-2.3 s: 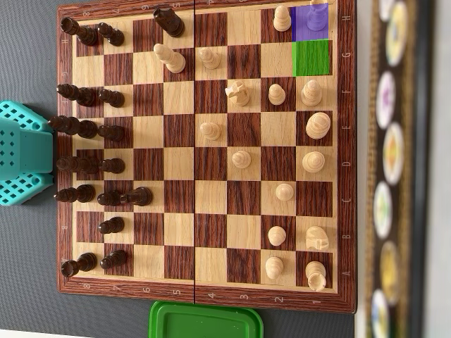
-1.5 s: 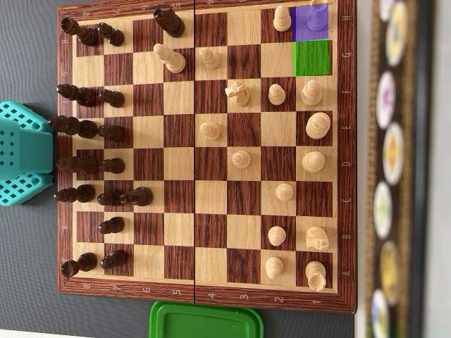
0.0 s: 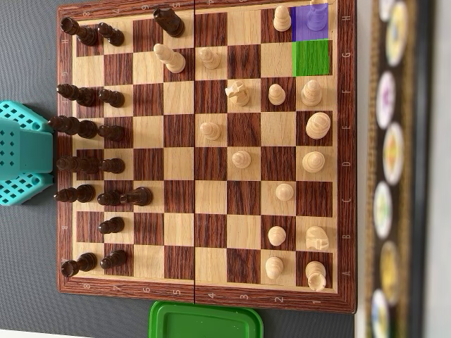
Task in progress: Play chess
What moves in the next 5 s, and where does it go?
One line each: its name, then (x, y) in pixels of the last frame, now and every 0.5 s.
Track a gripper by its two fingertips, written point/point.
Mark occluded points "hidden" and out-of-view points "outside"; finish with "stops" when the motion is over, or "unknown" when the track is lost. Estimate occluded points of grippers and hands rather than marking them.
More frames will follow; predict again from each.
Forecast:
teal robot gripper: outside outside outside outside outside outside outside (73, 40)/(57, 11) (158, 36)/(142, 10) (226, 23)/(212, 1) (273, 24)/(262, 1)

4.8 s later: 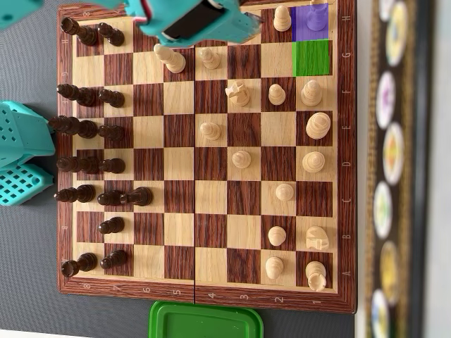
white chess rook: (316, 13) (316, 13) (316, 13) (316, 13) (316, 13) (316, 13) (319, 11) (326, 12) (326, 38) (321, 51) (317, 49)
teal robot gripper: (261, 21)/(250, 0) (290, 27)/(279, 3) (311, 30)/(303, 6) (326, 27)/(318, 4) (332, 26)/(324, 2) (335, 25)/(326, 1) (333, 15)/(326, 3) (340, 15)/(333, 4) (337, 41)/(332, 29) (332, 54)/(327, 42) (329, 52)/(324, 40)

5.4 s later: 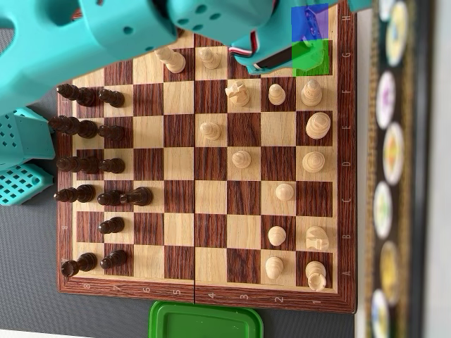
teal robot gripper: (327, 50)/(322, 38) (331, 48)/(326, 36) (332, 49)/(326, 37) (332, 49)/(326, 37) (334, 56)/(327, 35) (335, 55)/(329, 31) (337, 52)/(330, 26) (310, 48)/(301, 19) (276, 66)/(264, 32) (211, 143)/(207, 103) (151, 208)/(150, 165)

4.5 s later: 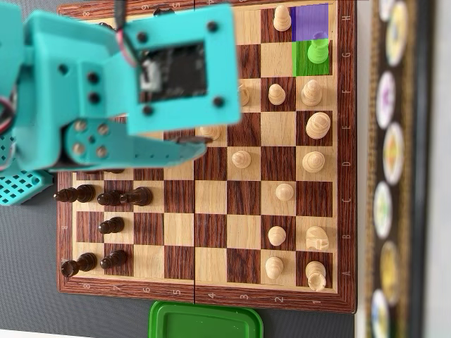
teal robot gripper: (211, 143)/(207, 103) (151, 208)/(150, 165) (164, 220)/(166, 175) (81, 215)/(83, 153) outside outside outside outside outside outside outside

